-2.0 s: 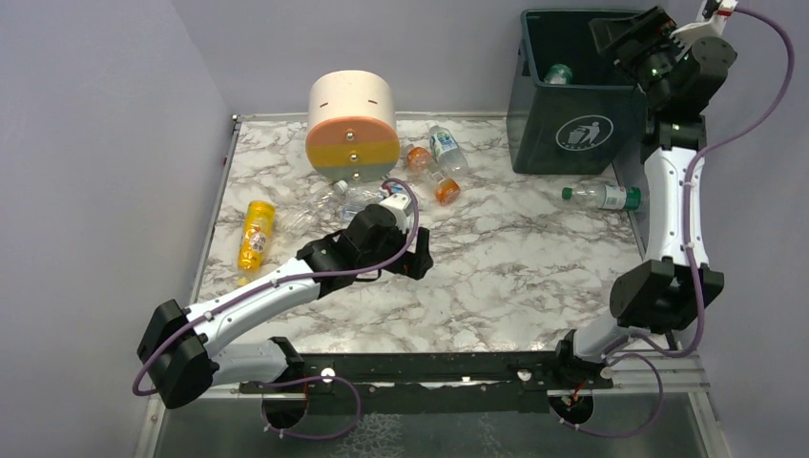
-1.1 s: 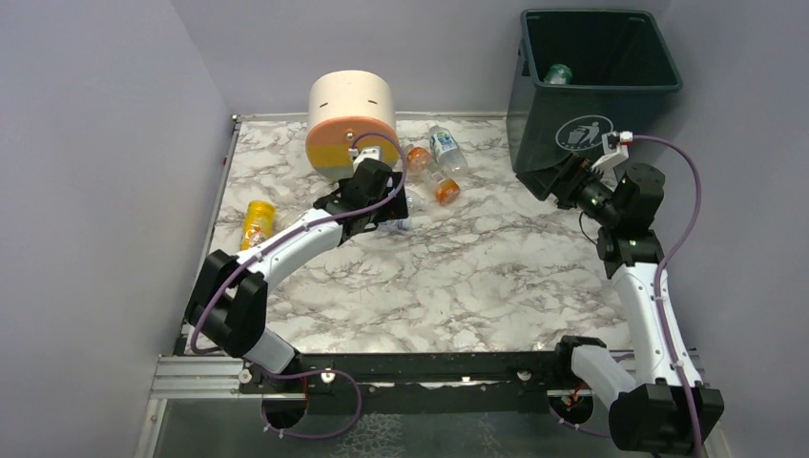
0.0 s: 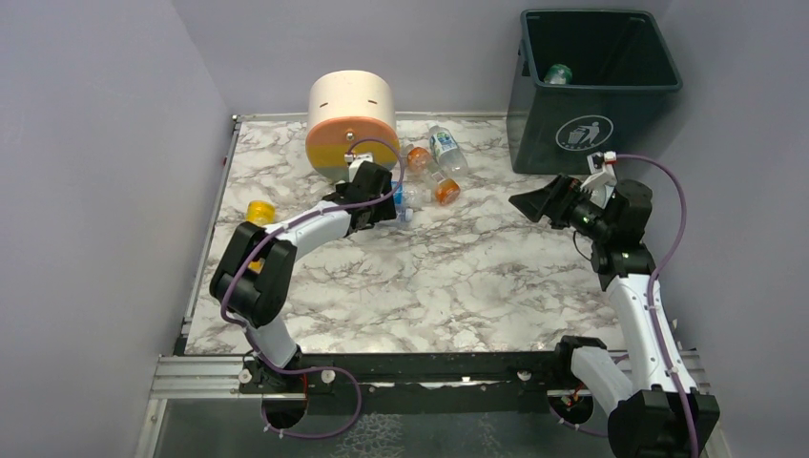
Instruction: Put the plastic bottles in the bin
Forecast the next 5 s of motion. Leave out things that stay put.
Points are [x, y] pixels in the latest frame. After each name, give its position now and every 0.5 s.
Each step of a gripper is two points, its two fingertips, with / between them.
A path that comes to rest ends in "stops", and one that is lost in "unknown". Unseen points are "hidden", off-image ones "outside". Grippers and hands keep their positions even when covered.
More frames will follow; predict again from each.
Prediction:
clear bottle with purple label: [377, 214] [378, 210] [380, 208] [382, 223] [384, 249] [386, 266] [388, 272] [389, 272] [388, 273] [389, 279] [396, 292]
left gripper: [391, 187]/[346, 185] [395, 195]/[349, 193] [405, 178]/[353, 179] [406, 180]/[355, 182] [401, 195]/[353, 197] [398, 203]/[351, 204] [398, 202]/[348, 203] [376, 218]/[326, 221] [370, 225]/[322, 228] [369, 234]/[322, 237] [377, 240]/[333, 240]
right gripper: [509, 199]/[533, 220] [507, 204]/[532, 226] [505, 207]/[530, 229] [504, 211]/[529, 232] [503, 214]/[529, 235] [488, 238]/[514, 255] [454, 286]/[484, 296] [421, 296]/[450, 301] [406, 285]/[432, 293] [401, 279]/[426, 287] [397, 270]/[421, 279]

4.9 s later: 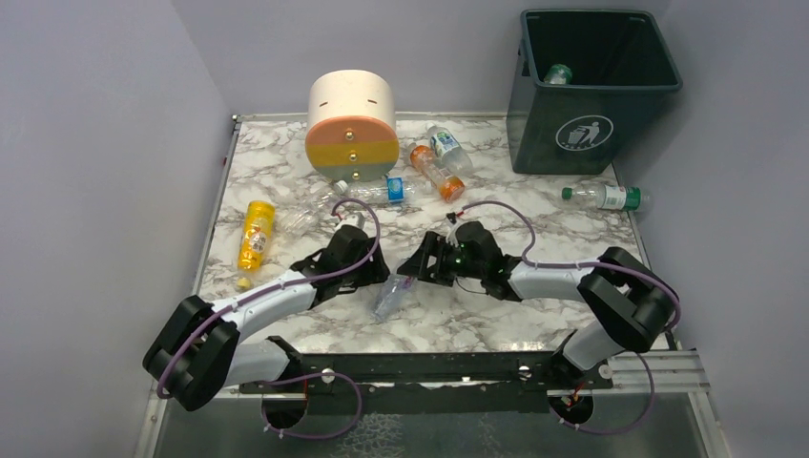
clear bottle with purple label: [394, 292] [408, 292] [407, 293] [407, 294] [409, 292] [421, 272] [467, 180] [549, 93] [590, 48] [590, 35] hidden
left gripper: [377, 240]/[332, 240] [378, 240]/[335, 240] [378, 240]/[335, 240] [374, 239]/[330, 239] [369, 239]/[325, 238] [369, 234]/[325, 234] [372, 229]/[328, 230] [378, 228]/[334, 229] [383, 227]/[337, 227] stops
right gripper: [397, 271]/[421, 280] [401, 268]/[425, 277] [401, 277]/[423, 282] [392, 289]/[417, 289] [393, 290]/[419, 289] [406, 270]/[432, 272] [454, 176]/[481, 189] [540, 85]/[566, 104] [586, 36]/[609, 60] [591, 18]/[613, 47] [562, 25]/[586, 58]

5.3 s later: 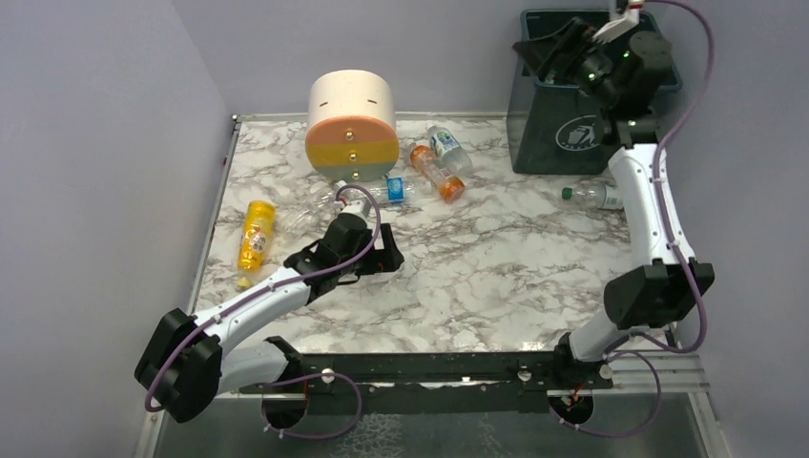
orange drink bottle: [435, 171] [435, 171] [435, 171] [435, 171] [435, 171] [439, 176] [446, 151] [461, 89] [557, 23] [574, 25] [570, 17]
right gripper: [514, 47]/[540, 78] [441, 135]/[472, 148] [439, 153]/[466, 161] [437, 171]/[461, 175] [435, 188]/[455, 188] [442, 193]/[461, 192] [452, 177]/[472, 183] [466, 128]/[489, 142] [544, 49]/[567, 74] [561, 50]/[585, 71] [558, 44]/[583, 64]

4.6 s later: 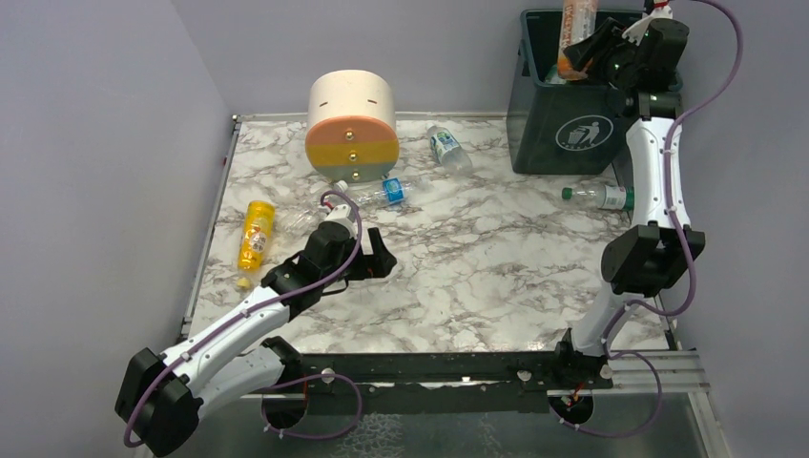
orange drink bottle: [578, 25] [568, 15] [546, 80] stops
clear bottle with green, white and blue label: [449, 149] [449, 149] [449, 149] [449, 149] [449, 149] [449, 149] hidden hidden hidden [475, 142] [466, 145]
left gripper: [374, 228]/[329, 229] [373, 229]/[327, 230] [374, 229]/[329, 230] [385, 223]/[340, 222] [438, 184]/[395, 182] [486, 147]/[441, 144] [479, 131]/[433, 133] [474, 119]/[427, 125] [482, 139]/[434, 141] [484, 140]/[436, 140] [478, 114]/[428, 115]
right gripper: [565, 51]/[589, 71] [556, 42]/[582, 62] [551, 44]/[578, 68] [556, 73]/[580, 98] [545, 132]/[568, 155] [537, 178]/[558, 201] [534, 188]/[555, 209] [531, 196]/[552, 217] [529, 199]/[551, 219] stops

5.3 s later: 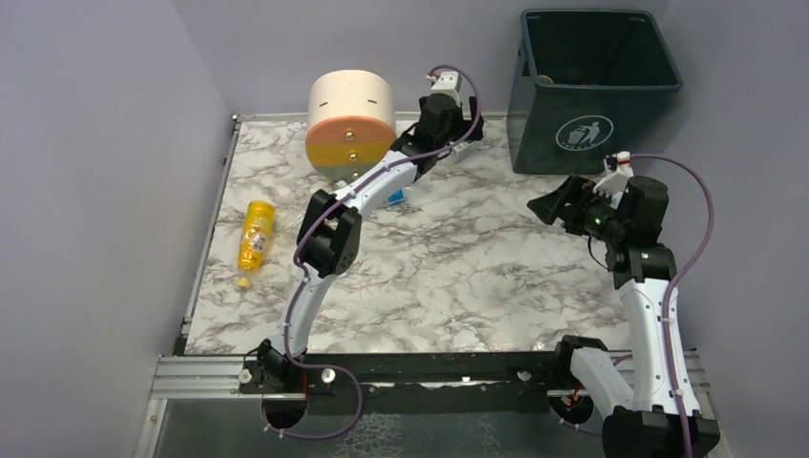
left gripper: [474, 97]/[423, 99] [460, 103]/[413, 102] [463, 118]/[419, 116] [464, 135]/[424, 132] [461, 147]/[423, 143] [460, 150]/[420, 145] [461, 140]/[415, 135] [473, 125]/[425, 119] [471, 134]/[426, 125] [469, 135]/[427, 128] [463, 140]/[423, 135]
right gripper: [527, 204]/[549, 224] [526, 207]/[548, 227] [525, 210]/[547, 230] [524, 212]/[546, 232] [523, 216]/[545, 235] [521, 218]/[544, 237] [520, 220]/[542, 239] stops

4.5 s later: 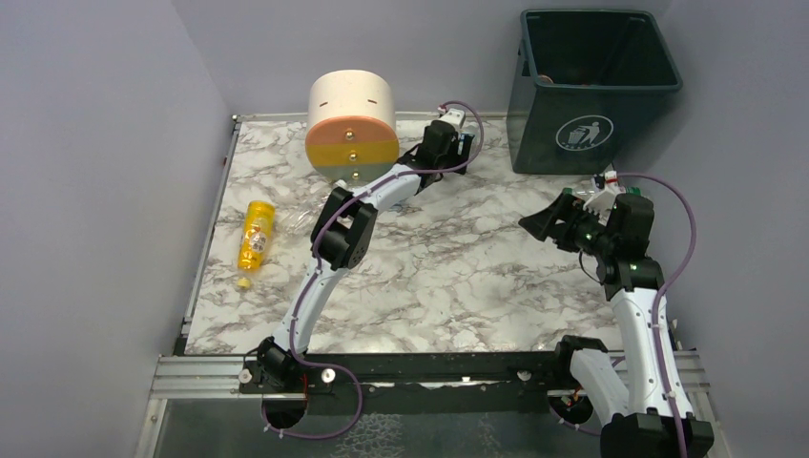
clear bottle with green, white and blue label: [459, 148] [457, 151] [461, 163] [479, 199] [486, 223] stops
left gripper: [469, 135]/[427, 128] [462, 140]/[423, 135] [464, 154]/[425, 150] [483, 194]/[440, 188] [488, 235]/[442, 227] [464, 235]/[423, 230] [445, 231]/[406, 227] [441, 231]/[402, 227] [444, 226]/[405, 222] [457, 214]/[417, 210] [455, 211]/[415, 207]
right gripper: [518, 221]/[541, 240] [517, 225]/[540, 243] [515, 230]/[537, 247] [512, 236]/[535, 254] [512, 238]/[535, 256] [509, 234]/[532, 249] [494, 225]/[522, 235] [483, 221]/[510, 228] [473, 216]/[500, 221] [465, 215]/[492, 219] [465, 216]/[492, 220]

